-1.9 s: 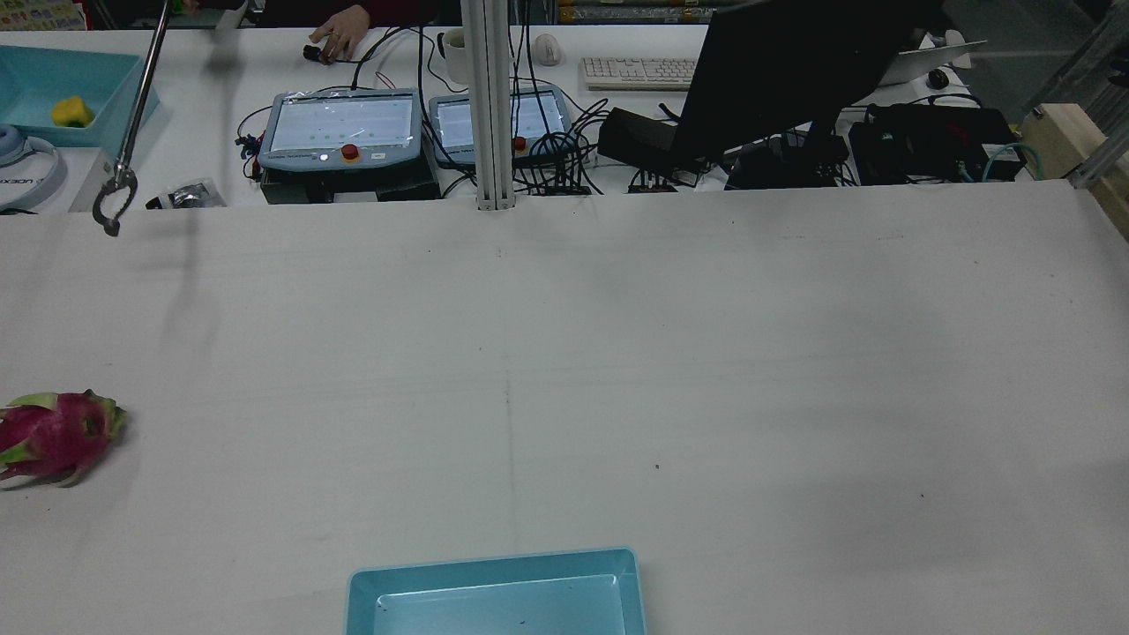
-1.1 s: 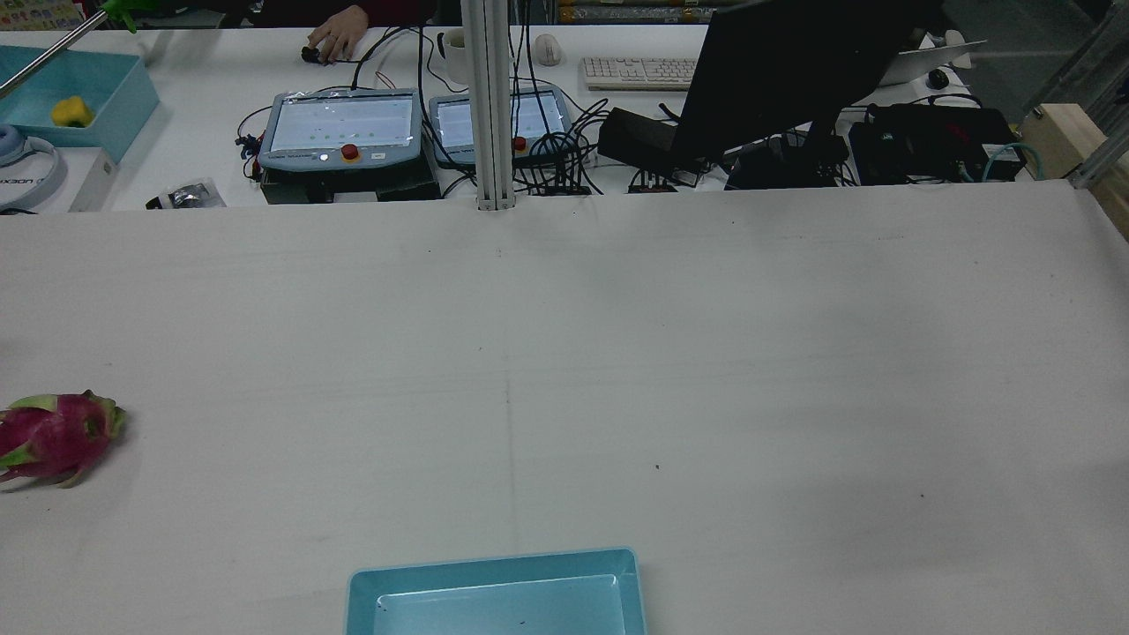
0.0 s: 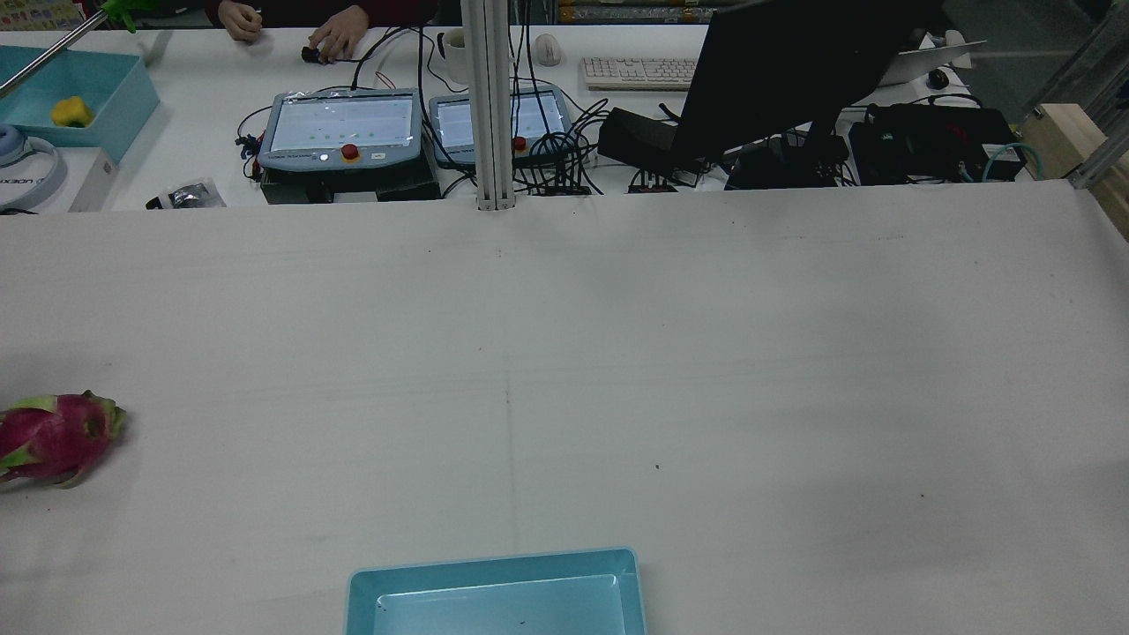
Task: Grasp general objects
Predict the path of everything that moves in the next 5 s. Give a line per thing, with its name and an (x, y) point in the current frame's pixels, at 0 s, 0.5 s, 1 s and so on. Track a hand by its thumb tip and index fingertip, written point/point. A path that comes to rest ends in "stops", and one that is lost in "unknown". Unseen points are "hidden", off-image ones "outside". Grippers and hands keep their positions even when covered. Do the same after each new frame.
white five-fingered robot hand: outside outside outside outside outside outside outside (84, 489)/(64, 362) (99, 480)/(74, 356) (114, 471)/(87, 347) (116, 466)/(85, 344)

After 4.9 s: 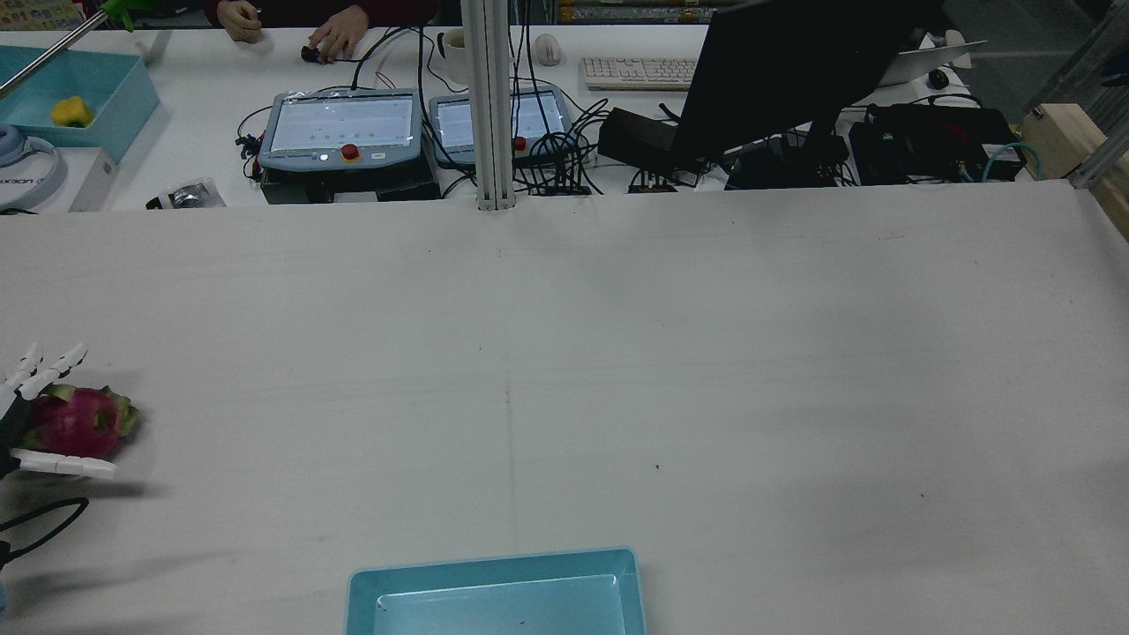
white five-fingered robot hand: (113, 469)/(85, 347) (125, 459)/(85, 333) (132, 457)/(92, 333) (125, 473)/(79, 344) (130, 481)/(84, 351) (137, 486)/(89, 355) (143, 487)/(92, 356) (142, 485)/(92, 364) (142, 478)/(95, 382) (144, 462)/(96, 399) (144, 443)/(86, 402)

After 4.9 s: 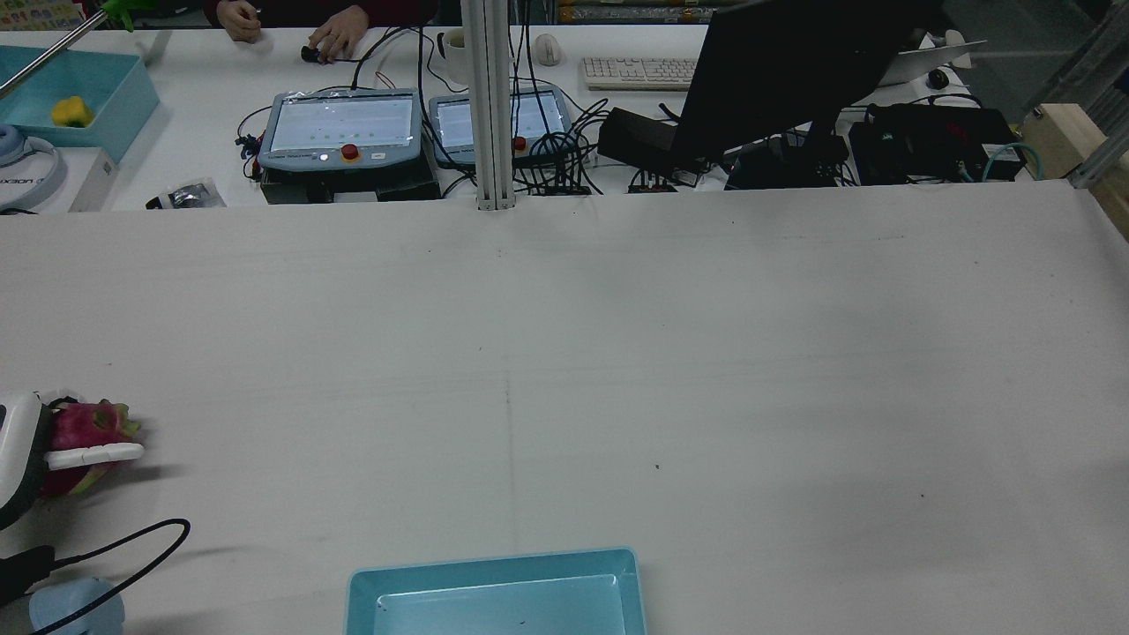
pink dragon fruit: (81, 444) (103, 434) (126, 424) (151, 403) (190, 343) (234, 308) (295, 362) (355, 415) (394, 479) (421, 538) (439, 576)
white five-fingered robot hand: (143, 450)/(81, 406) (149, 423)/(100, 390) (154, 397)/(119, 375) (163, 362)/(144, 350) (180, 300)/(193, 287) (209, 267)/(250, 254) (277, 332)/(334, 324) (345, 397)/(419, 394) (372, 494)/(463, 461) (400, 560)/(492, 521) (421, 589)/(511, 561)
human hand on the left: (259, 12)/(258, 26) (259, 12)/(258, 26) (259, 12)/(258, 26) (259, 12)/(258, 26) (259, 12)/(258, 26) (249, 12)/(246, 25) (206, 9)/(198, 18) (162, 6)/(149, 12) stops

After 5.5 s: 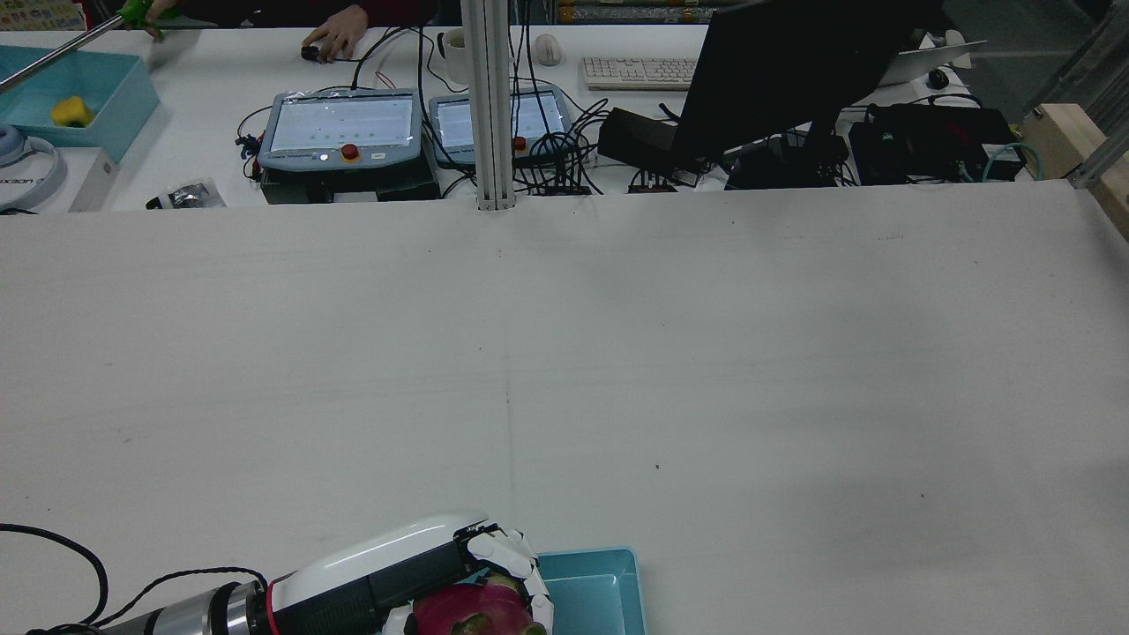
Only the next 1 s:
white five-fingered robot hand: (432, 633)/(547, 626) (437, 633)/(554, 633) (424, 633)/(592, 582)

